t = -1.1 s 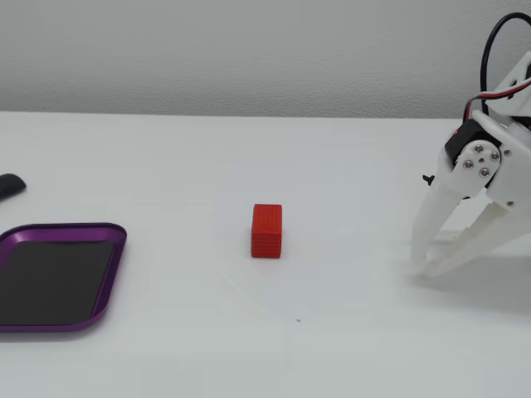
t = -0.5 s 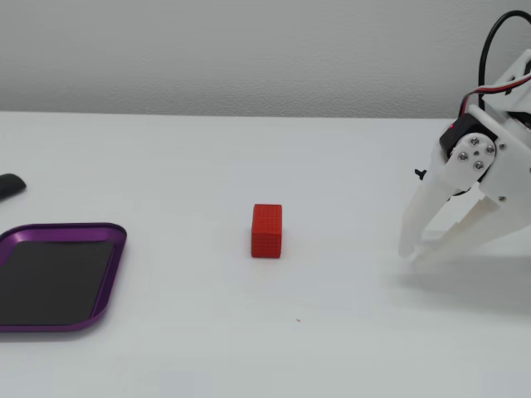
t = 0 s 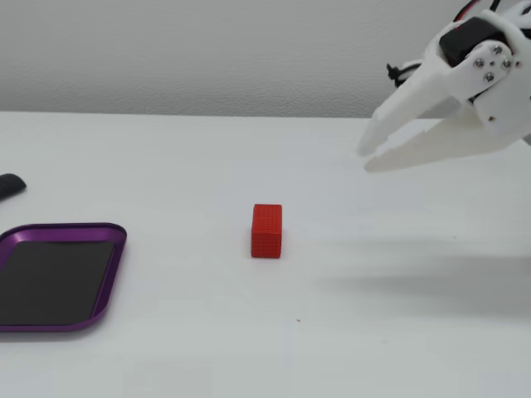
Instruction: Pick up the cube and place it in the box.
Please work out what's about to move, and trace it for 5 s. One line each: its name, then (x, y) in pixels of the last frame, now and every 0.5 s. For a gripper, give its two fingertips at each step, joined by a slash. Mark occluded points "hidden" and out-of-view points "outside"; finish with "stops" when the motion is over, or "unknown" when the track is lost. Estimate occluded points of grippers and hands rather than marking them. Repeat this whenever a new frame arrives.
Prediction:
red cube: (266, 231) (266, 231) (266, 231) (273, 231) (247, 179) (168, 127) (81, 195) (65, 174) (67, 205) (73, 229) (5, 266)
white robot gripper: (361, 153)/(368, 168) (304, 182)/(337, 198) (247, 210)/(307, 227) (248, 222)/(298, 234) (228, 173)/(270, 186) (148, 117)/(194, 140) (61, 180)/(106, 206) (44, 158)/(90, 187) (46, 187)/(95, 211) (51, 212)/(100, 236) (59, 216)/(112, 244)

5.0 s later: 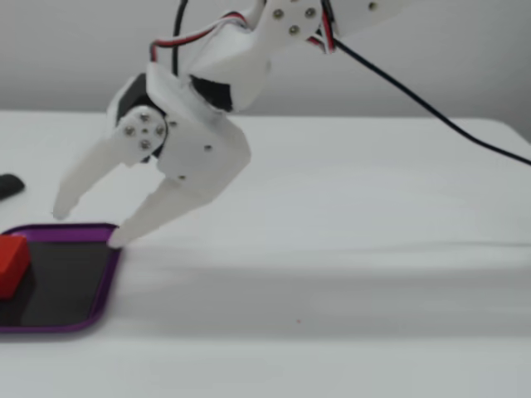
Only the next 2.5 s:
white robot gripper: (59, 216)/(112, 244) (160, 200)/(211, 238) (261, 184)/(309, 232) (340, 193)/(382, 239) (382, 235)/(412, 263) (410, 253)/(422, 266)

